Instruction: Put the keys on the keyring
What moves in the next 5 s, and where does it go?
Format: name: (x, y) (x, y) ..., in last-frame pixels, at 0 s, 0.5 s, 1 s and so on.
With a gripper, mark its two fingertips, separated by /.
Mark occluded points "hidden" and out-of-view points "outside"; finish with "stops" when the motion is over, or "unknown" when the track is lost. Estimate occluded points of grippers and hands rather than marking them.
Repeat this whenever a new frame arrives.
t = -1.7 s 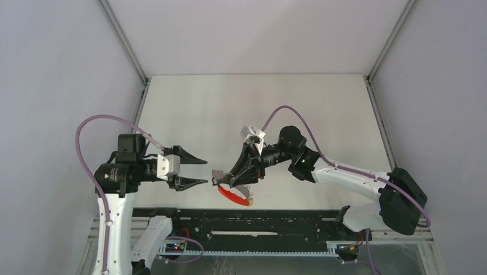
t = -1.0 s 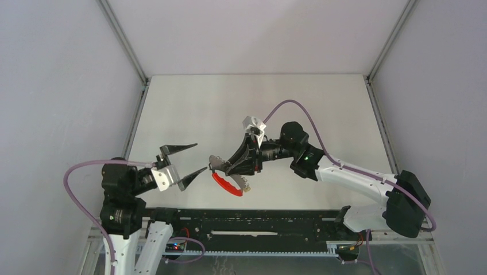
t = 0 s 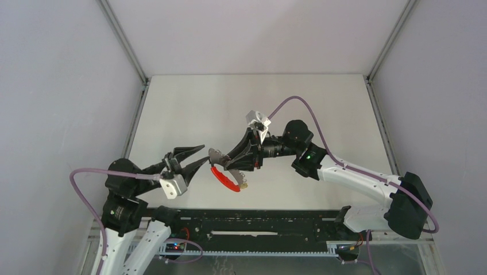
metal keyring holder with red handle: (228, 170) (228, 170) (228, 171) (228, 171) (228, 172) (228, 173) (228, 174) (223, 173) (220, 179) (218, 174) (218, 186)
yellow-headed key: (243, 185) (244, 186) (244, 188) (244, 188) (245, 189) (245, 190) (244, 191) (241, 191) (223, 201) (213, 183) (224, 209)
key with black tag: (211, 162) (211, 162) (212, 163) (211, 163) (211, 164) (212, 165) (214, 166) (212, 162) (208, 178) hidden hidden
robot's left gripper: (205, 146)/(209, 156) (210, 149)/(213, 158) (209, 151)/(211, 158) (210, 155)/(213, 165) (209, 152)/(212, 160) (208, 151)/(210, 155) (210, 155)/(210, 155) (209, 153)/(209, 153) (209, 161)/(209, 161) (212, 169)/(212, 169) (213, 173)/(213, 173)
robot's right gripper: (225, 164)/(224, 158) (225, 164)/(224, 158) (225, 164)/(224, 159) (225, 166)/(224, 160) (225, 166)/(224, 161) (225, 167)/(224, 162) (225, 168)/(224, 163) (226, 171)/(225, 160) (232, 164)/(234, 139) (225, 168)/(225, 150) (220, 175)/(221, 161)

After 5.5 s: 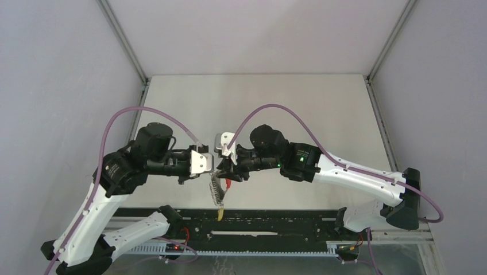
metal keyring holder with red handle: (220, 188) (217, 178) (216, 180) (217, 186) (217, 183) (213, 185) (223, 178) (224, 172) (227, 175) stops
yellow-headed key: (221, 214) (219, 188) (217, 191) (217, 209) (226, 198) (213, 201) (224, 205) (228, 191) (231, 195) (229, 196) (227, 197)
robot's left gripper: (213, 171)/(213, 171) (212, 170)/(212, 170) (212, 170)/(212, 170) (212, 170)/(212, 170) (211, 170)/(211, 170) (211, 169)/(211, 170) (210, 164)/(211, 177) (212, 148)/(215, 167) (219, 157)/(219, 169) (223, 163)/(223, 167) (223, 164)/(223, 164)
robot's right gripper: (217, 176)/(217, 169) (215, 175)/(217, 164) (215, 173)/(215, 166) (210, 169)/(210, 166) (214, 173)/(214, 170) (213, 171)/(213, 171) (222, 166)/(222, 166) (225, 162)/(225, 162) (225, 164)/(225, 164) (225, 164)/(225, 164) (228, 166)/(228, 158)

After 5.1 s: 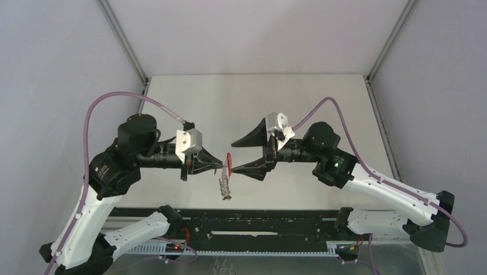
metal keyring holder with red handle: (226, 175) (225, 175) (227, 174) (226, 175) (224, 176) (226, 174) (228, 167) (224, 167) stops
yellow-headed key: (227, 198) (227, 194) (232, 197) (229, 194) (227, 193) (229, 192) (231, 187) (224, 189) (232, 186) (231, 184) (226, 186)
key with black tag: (216, 171) (214, 171) (216, 169) (214, 168) (213, 169) (215, 167) (221, 164) (218, 162) (218, 162) (218, 158) (219, 158)
robot's left gripper: (223, 164)/(223, 164) (222, 165)/(222, 165) (224, 164)/(224, 164) (223, 163)/(223, 163) (222, 164)/(222, 164) (220, 163)/(220, 165) (217, 160)/(218, 168) (214, 151)/(216, 158) (217, 152)/(218, 156) stops
robot's right gripper: (231, 168)/(232, 145) (244, 157)/(247, 135) (231, 162)/(231, 149) (224, 167)/(224, 158) (222, 165)/(222, 158) (221, 161)/(221, 161) (225, 153)/(225, 153) (223, 151)/(223, 151) stops

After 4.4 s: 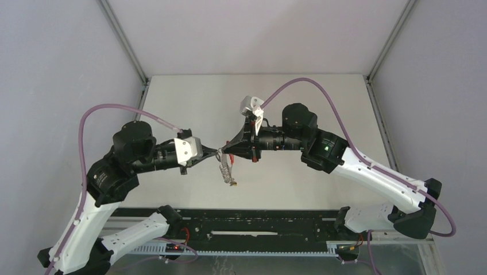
metal keyring holder with red handle: (227, 165) (224, 165) (228, 160) (229, 162) (231, 174) (234, 173) (231, 173) stops
yellow-headed key: (233, 183) (225, 187) (233, 181) (225, 186) (230, 199) (242, 196) (235, 192) (226, 198) (229, 194) stops
key with black tag: (218, 158) (218, 158) (222, 157) (225, 155) (227, 165) (228, 171) (223, 171) stops
robot's left gripper: (218, 152)/(218, 152) (219, 153)/(219, 153) (222, 154)/(222, 160) (214, 145)/(218, 165) (224, 158)/(224, 172) (227, 160)/(227, 166) (228, 163)/(228, 163) (226, 165)/(226, 165) stops
robot's right gripper: (222, 150)/(222, 150) (223, 149)/(223, 149) (223, 144)/(223, 144) (231, 147)/(231, 147) (231, 157)/(231, 157) (231, 160)/(231, 160) (228, 161)/(228, 161) (232, 162)/(232, 145) (228, 165)/(228, 156) (229, 167)/(228, 161) (226, 164)/(226, 164)

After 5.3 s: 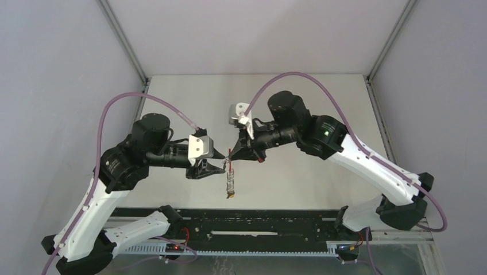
yellow-headed key: (231, 195) (233, 188) (235, 182) (226, 197) (230, 199) (238, 187) (229, 188) (227, 192) stops
robot's left gripper: (224, 159)/(225, 171) (222, 149)/(222, 158) (224, 146)/(225, 156) (226, 150)/(226, 153) (226, 155)/(226, 155) stops
robot's right gripper: (230, 156)/(230, 156) (233, 149)/(233, 149) (230, 152)/(230, 152) (227, 151)/(227, 151) (226, 153)/(226, 151) (234, 152)/(233, 139) (230, 160)/(229, 152) (229, 156)/(227, 146) (227, 159)/(226, 153) stops

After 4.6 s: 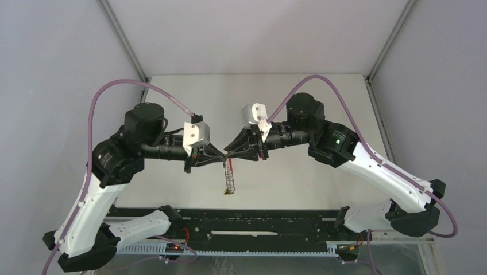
yellow-headed key: (228, 192) (231, 195) (234, 186) (235, 189) (237, 193) (232, 184) (240, 186) (228, 204) (231, 196) (236, 196) (238, 194)
key with black tag: (224, 164) (224, 165) (224, 164) (195, 178) (167, 193) stops
robot's left gripper: (226, 159)/(226, 159) (226, 159)/(226, 159) (225, 158)/(225, 158) (221, 156)/(222, 163) (218, 150)/(220, 161) (220, 153)/(222, 165) (227, 159)/(228, 166) (227, 164)/(227, 169) (225, 168)/(225, 168) (226, 166)/(226, 166) (229, 160)/(229, 160)
robot's right gripper: (225, 154)/(225, 149) (225, 153)/(225, 152) (224, 153)/(224, 153) (228, 149)/(228, 149) (233, 144)/(233, 144) (234, 151)/(234, 151) (232, 159)/(232, 159) (227, 166)/(227, 166) (225, 166)/(225, 166) (226, 167)/(224, 158) (242, 163)/(240, 150)

